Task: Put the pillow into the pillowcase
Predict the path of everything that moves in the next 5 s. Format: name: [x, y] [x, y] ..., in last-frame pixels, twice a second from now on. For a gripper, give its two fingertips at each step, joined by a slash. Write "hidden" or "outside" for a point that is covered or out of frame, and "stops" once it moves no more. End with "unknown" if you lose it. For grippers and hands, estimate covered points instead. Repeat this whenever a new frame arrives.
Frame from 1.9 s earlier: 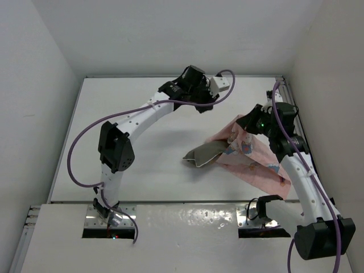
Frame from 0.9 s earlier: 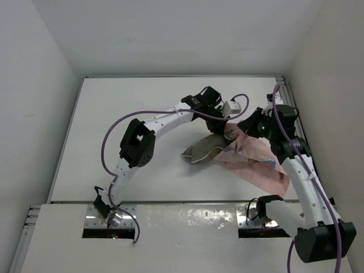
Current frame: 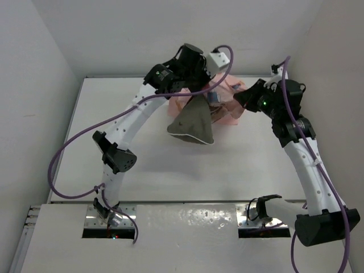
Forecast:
grey pillow with white piping: [195, 118] [203, 127] [202, 119] [204, 123] [194, 122] [173, 114] [181, 121] [205, 133] [206, 139] [198, 145] [196, 148]
pink cartoon-print pillowcase: [210, 101] [218, 101] [219, 98] [221, 106] [211, 104] [192, 92] [201, 108] [236, 125] [233, 125] [225, 126] [218, 129]
robot's left gripper: [204, 84]/[205, 85] [200, 74]/[201, 75] [200, 67]/[201, 68] [201, 74]/[202, 75] [194, 63]/[195, 64] [175, 53]/[176, 54] [206, 84]/[207, 85] [231, 118]/[232, 119] [201, 117]/[202, 118] [172, 127]/[175, 140] [187, 116]/[192, 133]
robot's right gripper: [237, 95]/[237, 95] [234, 91]/[234, 91] [235, 89]/[235, 89] [233, 93]/[234, 93] [235, 87]/[235, 87] [212, 93]/[212, 93] [212, 121]/[212, 121] [236, 150]/[236, 150] [218, 148]/[218, 148] [208, 157]/[210, 156] [208, 155]/[222, 152]

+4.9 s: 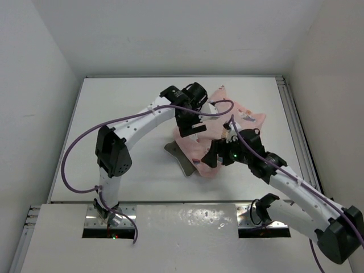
grey pillow with white piping: [196, 148] [196, 148] [197, 137] [196, 124] [196, 120] [196, 120] [207, 122] [214, 123] [214, 122] [213, 120] [214, 116]
pink cartoon-print pillowcase: [218, 129] [217, 130] [218, 118] [216, 106] [213, 104] [213, 103] [212, 102] [212, 103] [210, 102] [209, 101] [213, 106]
robot's left gripper: [183, 120]/[187, 136] [190, 116]/[197, 132] [181, 138]/[181, 139] [182, 127]/[186, 139] [186, 95]/[197, 109] [185, 108]/[193, 117] [183, 103]/[193, 116] [200, 112]/[209, 126] [204, 127]/[205, 129] [205, 125]/[206, 126] [211, 112]/[212, 113]
robot's right gripper: [203, 159]/[218, 154] [216, 144]/[229, 151] [211, 139]/[211, 139] [209, 98]/[220, 104] [214, 145]/[223, 150] [196, 139]/[204, 146] [220, 138]/[221, 139] [238, 131]/[246, 139] [217, 144]/[222, 153] [210, 131]/[212, 141] [215, 118]/[215, 119]

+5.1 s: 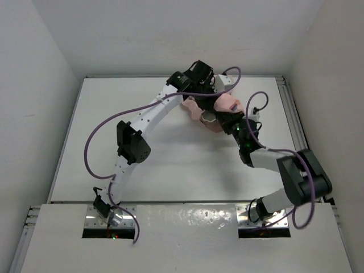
grey pillow with white piping: [214, 115] [220, 111] [216, 118] [211, 126] [207, 127] [218, 114] [220, 117] [217, 122] [219, 126] [219, 128] [208, 136]
pink cartoon-print pillowcase: [214, 107] [212, 113] [208, 116] [205, 122] [202, 122] [209, 114] [203, 117] [205, 116] [221, 116] [235, 119] [240, 130]
robot's left gripper: [213, 108]/[213, 109] [222, 89]/[223, 90] [223, 93]/[223, 95] [213, 105]/[218, 114] [211, 116]/[212, 117] [226, 86]/[227, 87] [219, 81]/[219, 82] [215, 88]/[215, 89] [208, 88]/[208, 89] [209, 86]/[211, 91] [198, 113]/[202, 126]
robot's right gripper: [217, 113]/[217, 114] [229, 89]/[229, 90] [229, 101]/[229, 101] [219, 123]/[220, 124] [218, 128]/[219, 129] [216, 90]/[231, 95] [245, 88]/[268, 90] [216, 114]/[235, 105] [226, 112]/[227, 112] [234, 106]/[235, 106] [231, 108]/[231, 108]

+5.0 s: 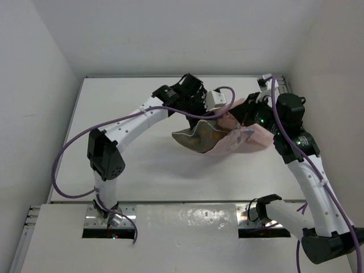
grey pillow with white piping: [208, 136] [207, 134] [199, 106] [202, 103] [204, 102] [198, 103] [186, 104] [177, 100] [206, 116] [214, 80] hidden
pink cartoon-print pillowcase: [241, 130] [239, 131] [206, 111] [204, 106] [204, 102] [195, 100] [189, 105] [186, 92] [199, 123] [218, 80] [220, 108]
robot's left gripper: [199, 111]/[203, 124] [200, 128]/[200, 129] [183, 76]/[184, 77] [174, 62]/[175, 63] [172, 56]/[172, 57] [173, 56]/[174, 57] [174, 55]/[176, 56] [158, 39]/[159, 40] [187, 78]/[188, 79] [183, 30]/[184, 31] [169, 119]/[169, 128]
robot's right gripper: [231, 108]/[231, 108] [230, 110]/[231, 110] [238, 104]/[239, 104] [226, 85]/[226, 85] [235, 84]/[235, 84] [233, 91]/[233, 91] [199, 93]/[199, 93] [194, 95]/[194, 95] [232, 107]/[233, 108] [247, 50]/[247, 50] [226, 149]/[231, 149]

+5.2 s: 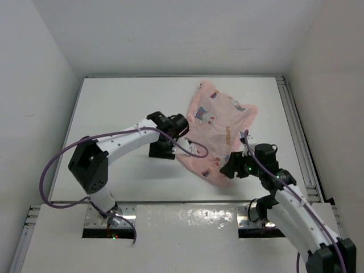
pink cartoon-print pillowcase: [217, 132] [213, 136] [213, 137] [213, 137] [214, 138] [214, 139] [214, 140] [213, 140] [214, 137] [208, 125] [209, 124]
robot's left gripper: [154, 144]/[152, 155] [169, 125]/[172, 139] [176, 138]/[180, 149] [189, 135]/[193, 146] [187, 148]/[190, 158] [164, 160]/[166, 170] [148, 163]/[148, 174] [178, 129]/[182, 141] [164, 158]/[167, 169] [171, 148]/[174, 159] [184, 144]/[189, 153]
robot's right gripper: [220, 169]/[230, 167] [225, 150]/[227, 150] [210, 176]/[210, 176] [201, 190]/[201, 190] [202, 195]/[202, 195] [216, 168]/[220, 167] [224, 147]/[237, 152] [221, 146]/[234, 152] [219, 144]/[228, 149] [215, 131]/[226, 135] [221, 138]/[232, 144]

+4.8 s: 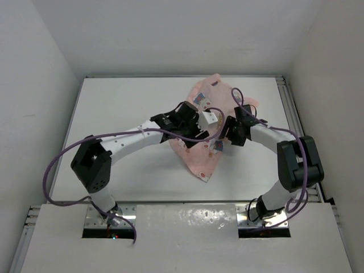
pink cartoon-print pillowcase: [209, 125] [208, 122] [204, 126] [200, 126] [196, 124] stops
robot's left gripper: [191, 130]/[197, 143] [176, 142]/[180, 149] [150, 158]/[153, 165] [170, 124]/[178, 138] [170, 133]/[174, 144] [184, 153]/[185, 165] [184, 104]/[193, 121] [171, 77]/[176, 80] [171, 90]/[176, 92] [162, 90]/[173, 95] [140, 72]/[160, 78]
robot's right gripper: [220, 138]/[231, 143] [219, 140]/[230, 147] [215, 142]/[226, 148] [223, 135]/[234, 142] [221, 107]/[226, 112] [214, 101]/[222, 107] [226, 133]/[239, 139] [228, 154]/[228, 154] [226, 158]/[226, 159] [233, 151]/[250, 161] [247, 143]/[266, 152]

